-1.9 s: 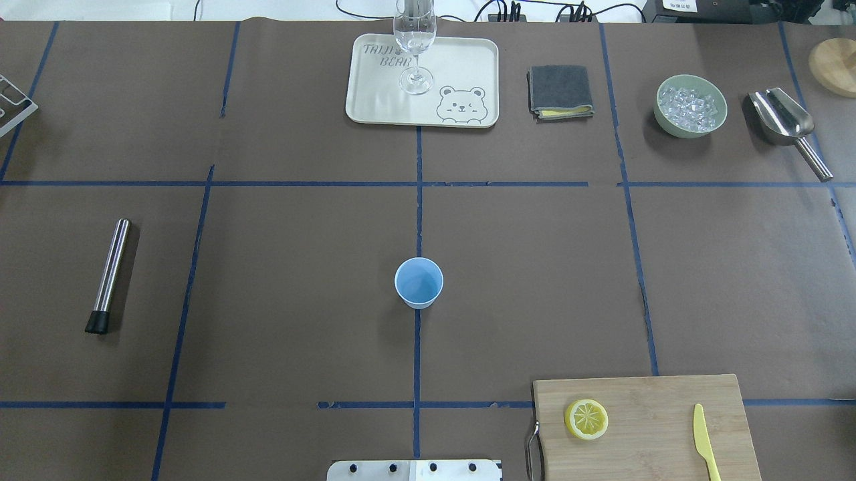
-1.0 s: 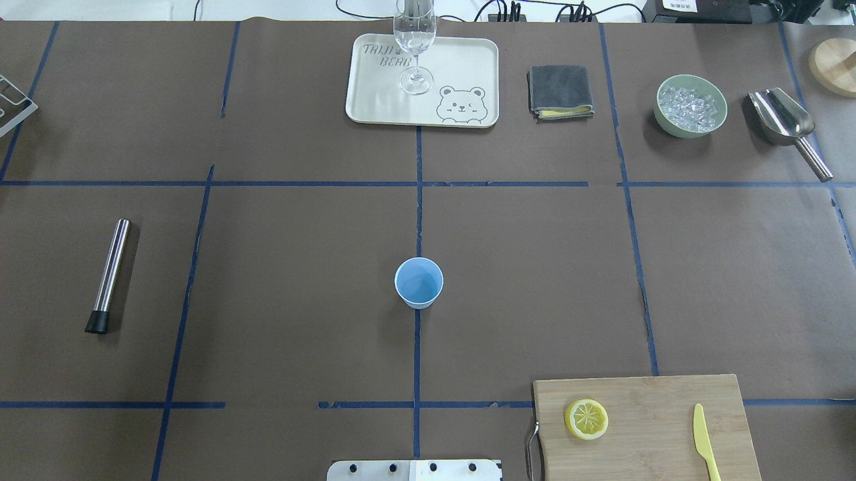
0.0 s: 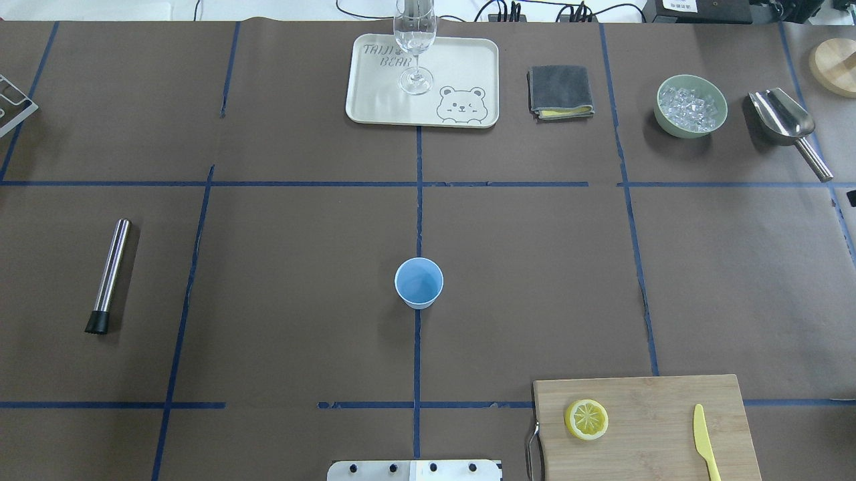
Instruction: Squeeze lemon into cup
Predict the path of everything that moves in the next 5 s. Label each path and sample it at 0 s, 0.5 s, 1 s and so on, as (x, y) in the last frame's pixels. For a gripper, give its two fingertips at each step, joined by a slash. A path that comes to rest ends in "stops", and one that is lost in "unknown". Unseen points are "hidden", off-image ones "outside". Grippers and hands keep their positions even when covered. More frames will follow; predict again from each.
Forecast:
robot's right gripper: (852, 201)/outside (766, 230)/(811, 210) (669, 281)/(722, 269) (585, 351)/(641, 345) (547, 388)/(604, 383) (554, 394)/(609, 389) (558, 410)/(612, 404) (557, 422)/(611, 415) (559, 425)/(610, 418) stops

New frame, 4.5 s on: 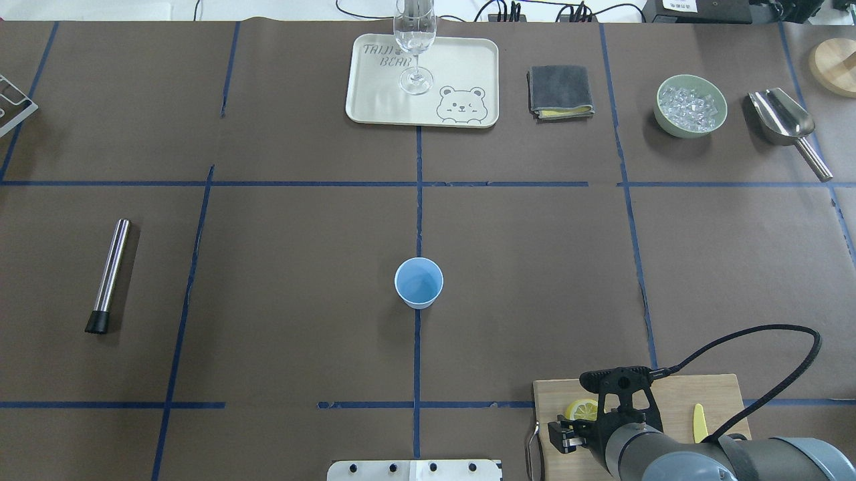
lemon slice: (584, 417) (585, 416) (585, 416) (585, 415) (584, 412) (582, 409) (579, 400) (574, 391) (566, 385) hidden hidden
robot's right gripper: (561, 425)/(609, 419) (563, 424)/(607, 419) (566, 424)/(603, 419) (565, 423)/(602, 419) (563, 422)/(600, 417) (559, 418)/(596, 414) (556, 407)/(594, 403) (552, 399)/(590, 395) (541, 393)/(578, 390) (501, 372)/(541, 370) (470, 333)/(509, 333)

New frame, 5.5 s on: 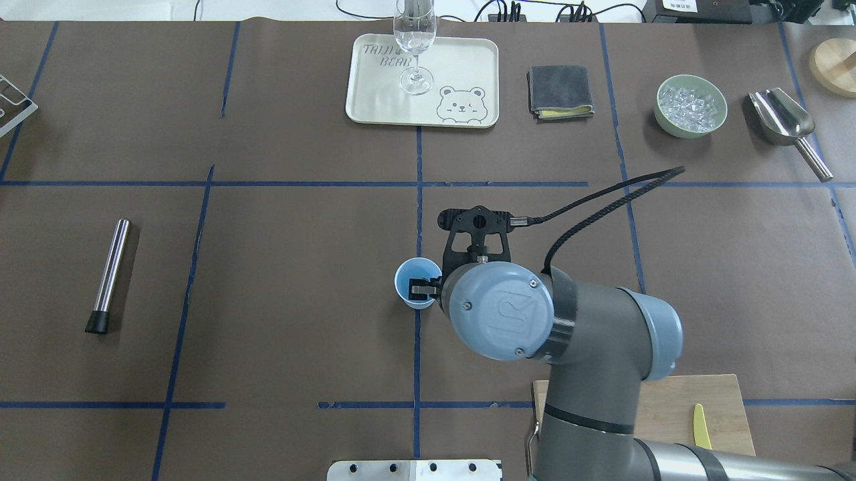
robot's left gripper: outside outside outside outside outside outside outside outside outside outside (39, 199)/(72, 199)
robot's right gripper: (436, 292)/(474, 293) (400, 262)/(437, 265) (397, 266)/(433, 268) (398, 277)/(436, 279) (397, 282)/(438, 284) (391, 280)/(444, 281) (458, 235)/(512, 223) (569, 169)/(621, 151) (687, 161)/(737, 142) (766, 176)/(818, 160) (828, 189)/outside

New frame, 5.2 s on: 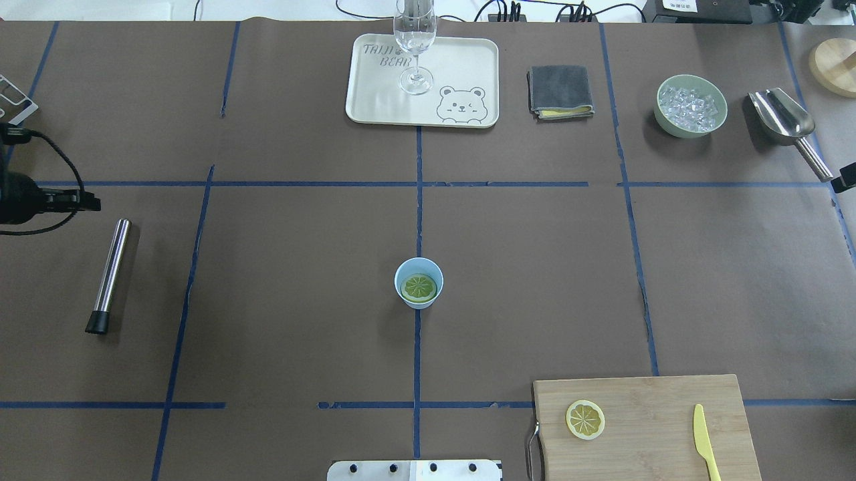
steel muddler with black tip: (110, 277) (110, 277) (110, 277) (109, 277) (105, 277) (109, 273) (140, 239) (186, 193) (232, 160) (291, 146) (388, 192)
robot's left gripper: (73, 205)/(98, 205) (103, 208)/(131, 209) (113, 223)/(139, 225) (110, 233)/(135, 235) (108, 238)/(130, 240) (116, 236)/(130, 237) (150, 202)/(163, 207) (201, 144)/(211, 154) (252, 89)/(262, 104) (367, 115)/(376, 131) (422, 151)/(432, 167)
robot's right gripper: (833, 189)/outside (835, 189)/outside (835, 190)/outside (836, 191)/outside (836, 191)/outside (836, 191)/outside (836, 191)/outside (837, 193)/outside (846, 191)/outside outside outside

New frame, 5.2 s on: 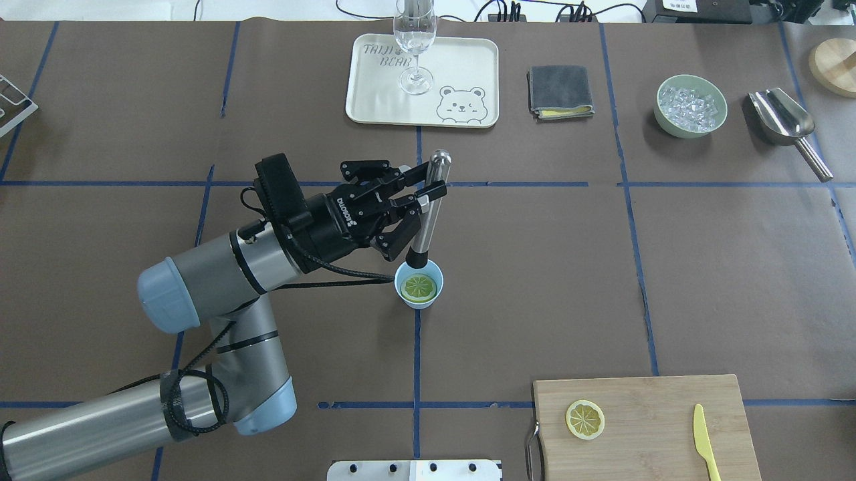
steel muddler with black tip: (428, 211) (431, 228) (435, 248) (434, 253) (433, 259) (429, 217) (405, 182) (344, 177) (245, 193) (183, 228) (128, 259)
robot's left gripper: (435, 170)/(445, 186) (441, 193)/(451, 209) (447, 214)/(457, 229) (441, 221)/(451, 235) (444, 227)/(454, 242) (441, 186)/(452, 202) (416, 131)/(429, 145) (359, 133)/(373, 142) (247, 151)/(262, 156) (170, 193)/(186, 195) (132, 218)/(148, 219)

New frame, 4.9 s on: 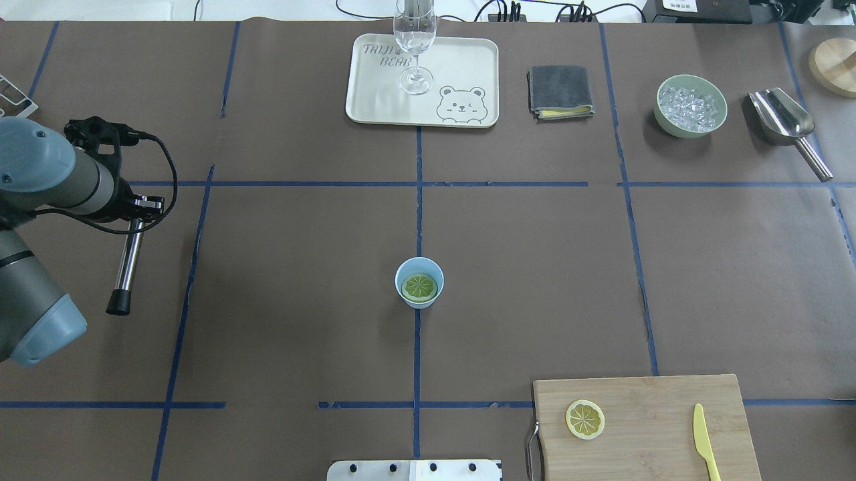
robot's left gripper: (134, 217)/(150, 218) (131, 222)/(146, 224) (129, 224)/(143, 226) (109, 210)/(150, 215) outside/(29, 149) outside outside outside outside outside outside

